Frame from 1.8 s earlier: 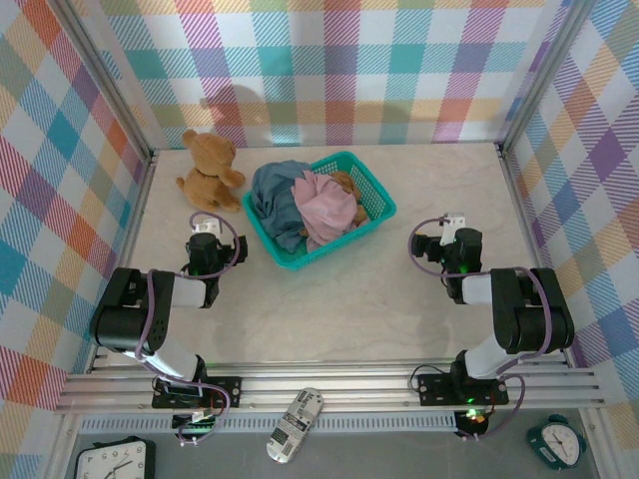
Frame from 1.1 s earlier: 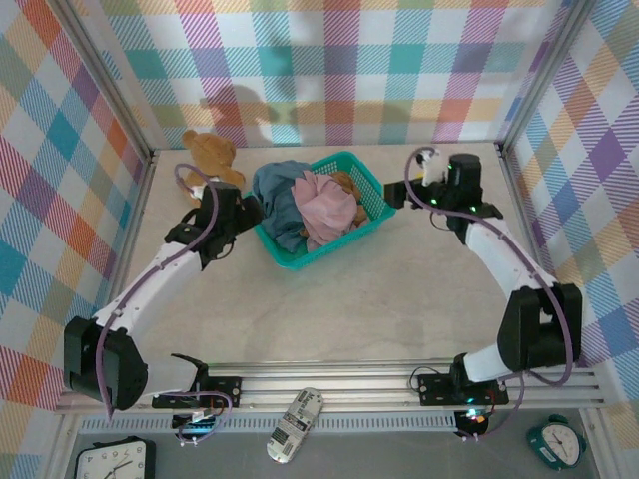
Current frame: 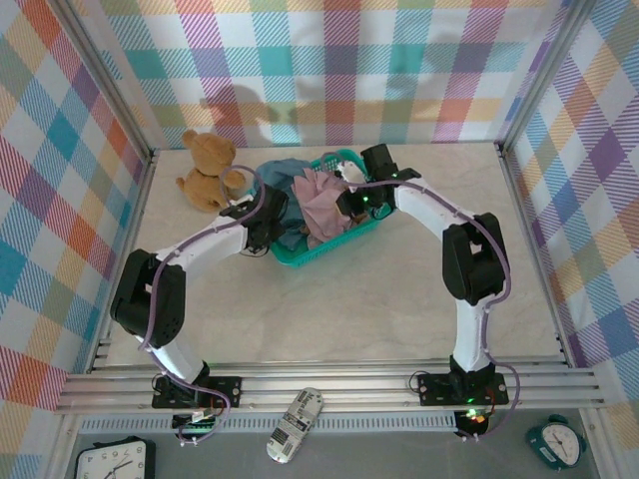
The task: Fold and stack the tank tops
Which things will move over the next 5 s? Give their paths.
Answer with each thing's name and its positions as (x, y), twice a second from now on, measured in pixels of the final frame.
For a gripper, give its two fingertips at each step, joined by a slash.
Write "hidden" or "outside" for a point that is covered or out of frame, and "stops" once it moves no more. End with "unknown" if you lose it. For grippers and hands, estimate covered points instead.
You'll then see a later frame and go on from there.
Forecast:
pink tank top: (323, 204) (346, 163) (366, 180) (364, 234) (363, 267) (363, 267) (365, 268) (371, 270) (381, 272) (391, 275) (394, 276)
green plastic basket: (319, 208) (326, 196) (319, 174) stops
blue tank top: (283, 200) (293, 181) (298, 157) stops
brown tank top: (338, 202) (336, 194) (332, 177) stops
robot's left gripper: (262, 236)/(266, 233) (259, 210)/(263, 208) (257, 179)/(262, 178) (251, 164)/(272, 161) (280, 221)/(306, 219) (310, 258)/(329, 253) (336, 255)/(340, 254) (330, 240)/(330, 240) (340, 253)/(359, 251) (347, 279)/(365, 279) (364, 276)/(367, 276)
robot's right gripper: (339, 206)/(340, 206) (350, 145)/(351, 144) (375, 130)/(376, 129) (365, 226)/(367, 225) (387, 242)/(404, 242) (378, 287)/(398, 285) (376, 302)/(391, 301) (404, 275)/(405, 275) (414, 256)/(415, 256) (425, 269)/(425, 269) (422, 274)/(423, 274)

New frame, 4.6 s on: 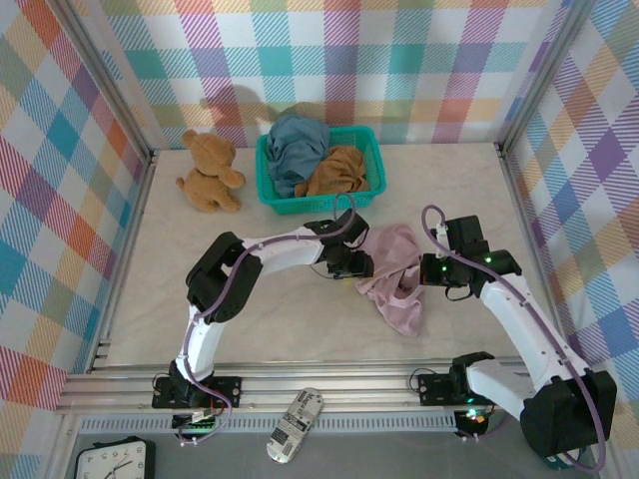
pink tank top: (393, 275) (394, 276) (389, 251) (356, 224) (397, 261) (388, 262) (384, 262) (384, 262) (392, 256) (396, 256) (400, 256)
robot's left gripper: (353, 276)/(368, 275) (366, 276)/(366, 276) (320, 204)/(321, 204) (219, 179)/(220, 179) (272, 248)/(272, 248) (302, 266)/(303, 265) (280, 252)/(299, 251) (290, 274)/(298, 276) (312, 304)/(316, 304) (310, 289)/(324, 291) (308, 296)/(323, 298)
robot's right gripper: (424, 271)/(424, 271) (423, 274)/(423, 274) (450, 225)/(451, 225) (477, 187)/(477, 186) (467, 161)/(468, 161) (414, 202)/(420, 201) (374, 273)/(392, 270) (363, 297)/(380, 295) (393, 269)/(409, 272) (376, 299)/(393, 298) (371, 328)/(384, 326)

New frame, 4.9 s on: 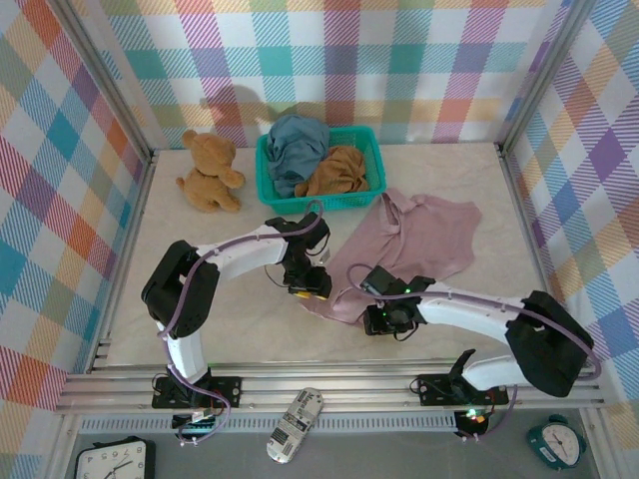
pink tank top: (399, 255) (402, 256) (403, 257) (404, 258) (389, 239) (364, 200) (386, 208) (407, 216) (405, 242) (402, 247) (401, 247)
robot's left gripper: (309, 295)/(323, 297) (312, 305)/(325, 307) (320, 311)/(331, 313) (328, 313)/(328, 313) (308, 210)/(308, 210) (279, 125)/(279, 124) (333, 103)/(333, 103) (353, 163)/(353, 163) (328, 246)/(328, 246) (308, 249)/(308, 249) (306, 252)/(306, 252)
robot's right gripper: (371, 328)/(385, 326) (387, 325)/(388, 324) (395, 329)/(396, 329) (398, 329)/(398, 329) (439, 260)/(440, 260) (459, 154)/(460, 154) (496, 118)/(497, 118) (471, 197)/(471, 196) (403, 267)/(404, 267) (368, 274)/(381, 273) (366, 286)/(377, 284)

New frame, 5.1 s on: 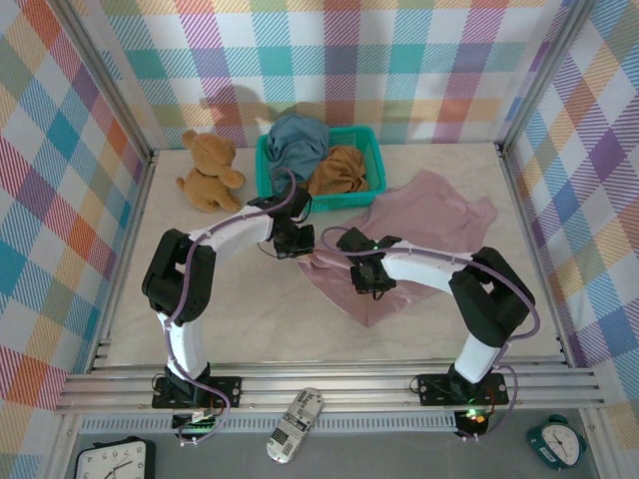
pink tank top: (400, 246) (401, 246) (401, 246) (393, 240) (367, 206) (376, 185) (411, 185) (416, 215) (379, 262) (353, 264) (345, 266)
robot's left gripper: (306, 252)/(306, 252) (306, 252)/(306, 252) (305, 252)/(305, 252) (300, 250)/(301, 250) (263, 136)/(263, 136) (307, 81)/(307, 80) (364, 88)/(365, 88) (342, 199)/(343, 198) (288, 232)/(288, 232) (257, 235)/(257, 235) (244, 230)/(245, 230)
robot's right gripper: (365, 285)/(376, 284) (370, 289)/(377, 288) (383, 297)/(385, 297) (403, 279)/(404, 279) (453, 161)/(454, 161) (511, 99)/(512, 98) (567, 92)/(568, 92) (437, 277)/(437, 276) (369, 327)/(369, 326) (317, 349)/(317, 348) (297, 352)/(297, 351)

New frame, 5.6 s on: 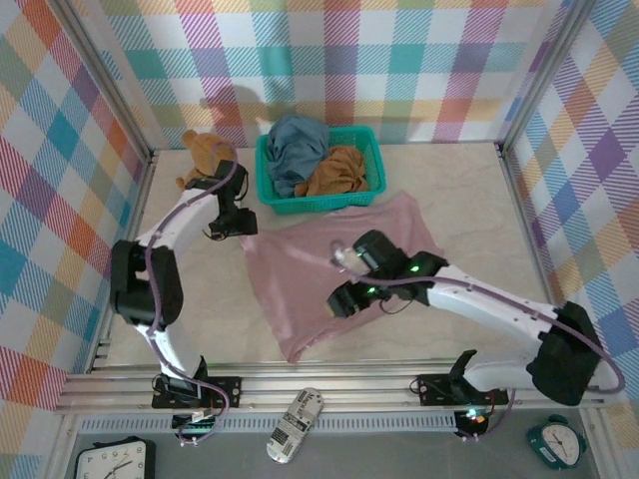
pink tank top: (335, 268) (335, 268) (335, 268) (338, 271) (339, 273) (339, 273) (341, 273) (345, 272) (347, 272) stops
robot's left gripper: (226, 235)/(248, 232) (273, 291)/(292, 287) (277, 312)/(287, 310) (274, 309)/(282, 308) (263, 305)/(281, 304) (261, 343)/(282, 341) (269, 352)/(283, 350) (283, 349)/(283, 349) (277, 334)/(281, 334) (272, 346)/(289, 345) (284, 350)/(297, 348)
robot's right gripper: (330, 306)/(345, 294) (392, 310)/(405, 312) (397, 301)/(405, 303) (407, 303)/(407, 303) (422, 294)/(434, 300) (436, 276)/(448, 282) (440, 275)/(441, 275) (461, 274)/(461, 274) (446, 265)/(456, 271) (397, 309)/(411, 315) (396, 315)/(400, 317)

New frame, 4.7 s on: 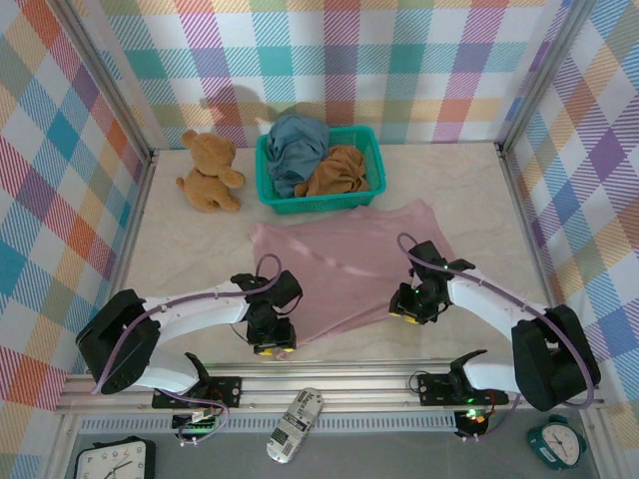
robot's left gripper: (272, 351)/(288, 349) (289, 351)/(294, 351) (290, 336)/(290, 336) (292, 330)/(292, 330) (286, 308)/(288, 308) (274, 301)/(289, 300) (273, 307)/(285, 307) (265, 298)/(276, 299) (268, 284)/(284, 285) (289, 313)/(306, 314) (279, 316)/(295, 319)
robot's right gripper: (394, 312)/(405, 317) (401, 317)/(402, 317) (414, 314)/(414, 314) (412, 308)/(412, 308) (395, 279)/(396, 279) (386, 273)/(388, 274) (390, 267)/(392, 268) (398, 272)/(404, 273) (443, 272)/(459, 281) (453, 287)/(461, 295) (455, 272)/(456, 272)

